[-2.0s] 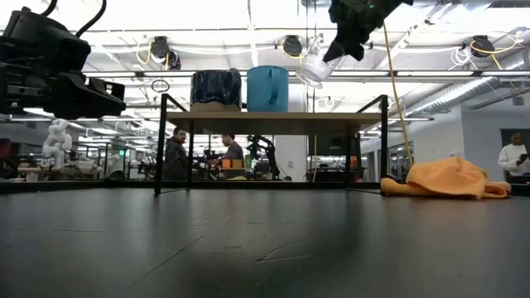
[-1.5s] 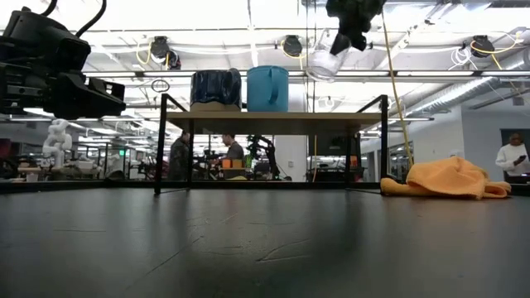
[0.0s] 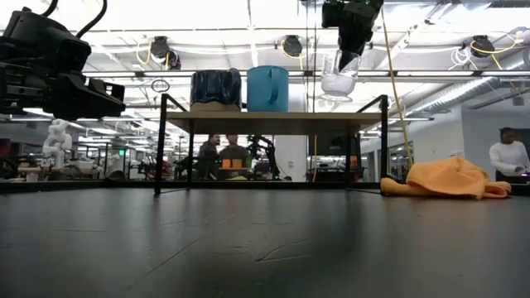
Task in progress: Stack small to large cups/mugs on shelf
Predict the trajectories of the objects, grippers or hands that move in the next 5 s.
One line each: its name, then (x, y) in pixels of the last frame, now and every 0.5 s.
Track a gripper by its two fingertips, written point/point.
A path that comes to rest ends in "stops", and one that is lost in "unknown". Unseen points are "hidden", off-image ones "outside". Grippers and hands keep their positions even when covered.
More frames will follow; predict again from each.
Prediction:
clear glass mug: (340, 74) (342, 79) (340, 83) (337, 93) stops
right gripper: (339, 70)/(341, 71) (341, 72)/(344, 73) (339, 75)/(341, 76) (335, 86)/(337, 87) (335, 87)/(337, 88) (331, 89)/(334, 89) (331, 89)/(333, 89) (332, 89)/(329, 91) (332, 87)/(326, 91) (333, 78)/(328, 83) (333, 63)/(334, 67)

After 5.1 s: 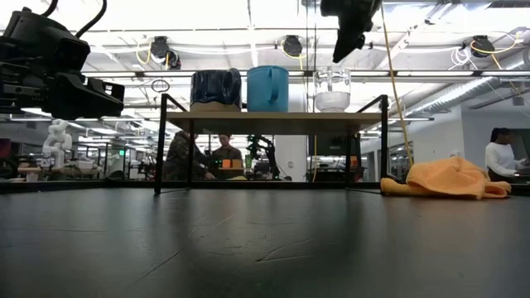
left gripper: (123, 107)/(123, 89) (123, 108)/(123, 90) (123, 108)/(123, 90) (123, 108)/(123, 90) (123, 108)/(123, 90) (123, 108)/(123, 91) (123, 108)/(123, 91) (123, 108)/(123, 91) (123, 108)/(123, 91) (123, 105)/(124, 90) (123, 91)/(124, 87)
right gripper: (334, 59)/(336, 62) (331, 46)/(328, 31) (340, 37)/(332, 24) (359, 39)/(368, 44) (376, 41)/(395, 62) (382, 45)/(397, 69) (393, 56)/(408, 84) (398, 64)/(412, 92) (413, 50)/(419, 80) (424, 50)/(420, 84) (421, 62)/(420, 94)

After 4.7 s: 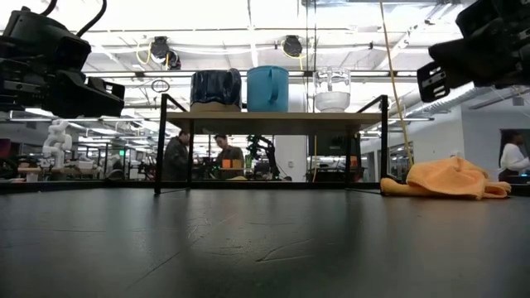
left gripper: (123, 104)/(124, 89) (123, 81)/(124, 86) (122, 62)/(123, 82) (121, 59)/(118, 80) (120, 55)/(114, 79) (119, 60)/(109, 82) (120, 77)/(107, 92) (119, 76)/(107, 90) (119, 86)/(109, 87) (118, 96)/(112, 84) (104, 74)/(104, 72)
right gripper: (429, 50)/(420, 86) (416, 70)/(420, 99) (408, 84)/(421, 107) (418, 74)/(423, 98) (428, 64)/(424, 89) (430, 56)/(425, 84) (423, 46)/(426, 79) (400, 48)/(416, 80) (412, 43)/(419, 75) (424, 37)/(423, 71) (437, 30)/(432, 68)

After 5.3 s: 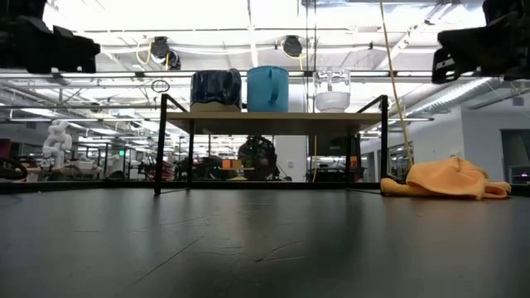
left gripper: (99, 48)/(95, 65) (102, 51)/(95, 65) (104, 56)/(98, 71) (107, 61)/(101, 77) (107, 68)/(101, 82) (105, 71)/(100, 85) stops
right gripper: (438, 37)/(432, 73) (440, 32)/(433, 69) (439, 39)/(433, 74) (439, 46)/(434, 78) (452, 40)/(435, 75) stops

